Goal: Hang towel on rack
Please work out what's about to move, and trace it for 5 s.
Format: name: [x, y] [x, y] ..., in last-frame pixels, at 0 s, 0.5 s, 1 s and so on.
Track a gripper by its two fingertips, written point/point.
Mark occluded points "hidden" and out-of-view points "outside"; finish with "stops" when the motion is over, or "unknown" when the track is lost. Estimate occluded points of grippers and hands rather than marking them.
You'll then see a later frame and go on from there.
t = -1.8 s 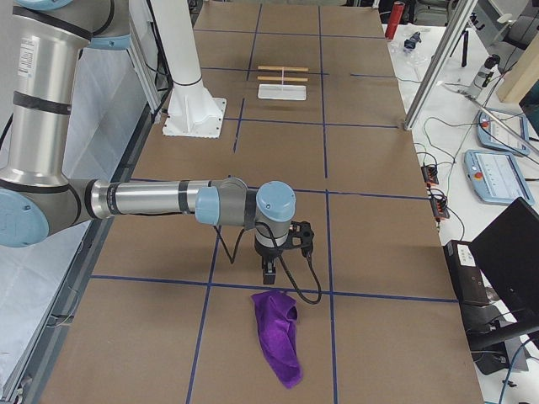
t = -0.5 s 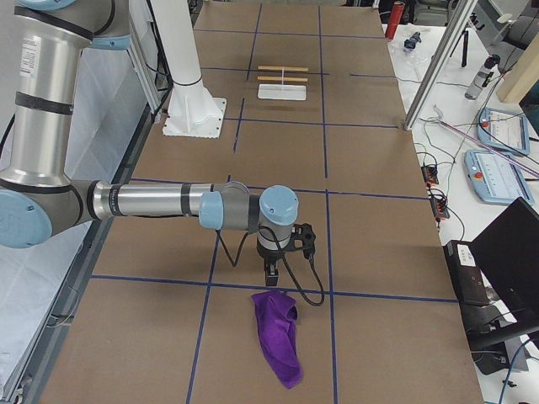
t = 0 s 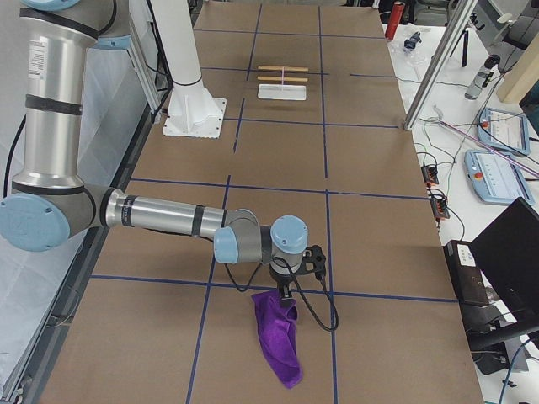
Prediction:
purple towel: [279, 336] [279, 336] [279, 336] [281, 328] [286, 314] [295, 232] [293, 150] [296, 105] [295, 91] [294, 76] [294, 71]
robot's left gripper: outside outside outside outside outside outside outside/[313, 1] [314, 17]/[316, 19] [299, 35]/[309, 34] [286, 51]/[301, 50] [277, 62]/[295, 62]
robot's right gripper: [279, 271]/[283, 300] [290, 285]/[293, 311] [285, 300]/[287, 325] [288, 307]/[289, 312] [302, 264]/[302, 265] [305, 183]/[305, 183] [306, 109]/[306, 110] [299, 67]/[299, 67] [295, 51]/[295, 51] [301, 37]/[301, 37] [304, 32]/[304, 32]

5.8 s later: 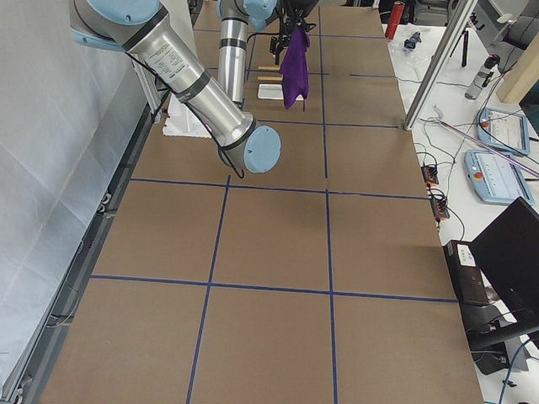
purple towel: [295, 68] [292, 63] [291, 59] [296, 73] [303, 91] [299, 91] [293, 88] [293, 86] [294, 83] stops
robot's left gripper: [278, 66]/[296, 65] [278, 69]/[296, 68] [282, 73]/[290, 73] [286, 73]/[287, 73] [299, 73]/[300, 73] [299, 74]/[300, 74] [297, 66]/[298, 66] [295, 59]/[296, 59] stops
robot's right gripper: [302, 27]/[302, 27] [299, 22]/[299, 22] [299, 20]/[299, 20] [302, 27]/[301, 28] [305, 47]/[294, 61] [309, 62]/[293, 81] [310, 70]/[295, 88] [311, 74]/[295, 92] [312, 81]/[296, 99] [312, 86]/[297, 104] [312, 85]/[297, 103]

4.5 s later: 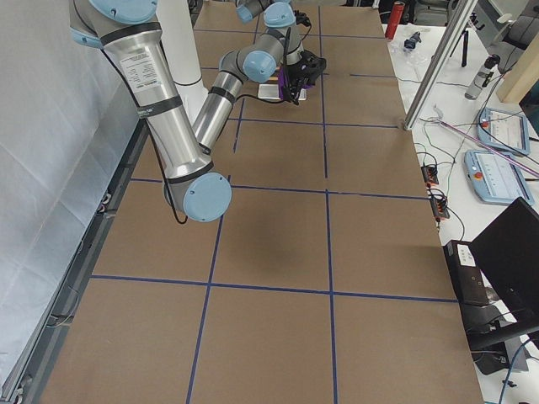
robot's left gripper: [292, 58]/[293, 58] [292, 58]/[293, 59] [289, 53]/[297, 60] [303, 29]/[308, 37] outside/[314, 4] outside outside outside stops
robot's right gripper: [312, 86]/[297, 104] [312, 85]/[297, 103] [312, 88]/[297, 106] [308, 115]/[297, 133] [304, 159]/[300, 180] [285, 214]/[287, 240] [263, 235]/[266, 263] [264, 234]/[267, 263] [269, 238]/[273, 267] [273, 244]/[277, 272] [272, 250]/[276, 279]

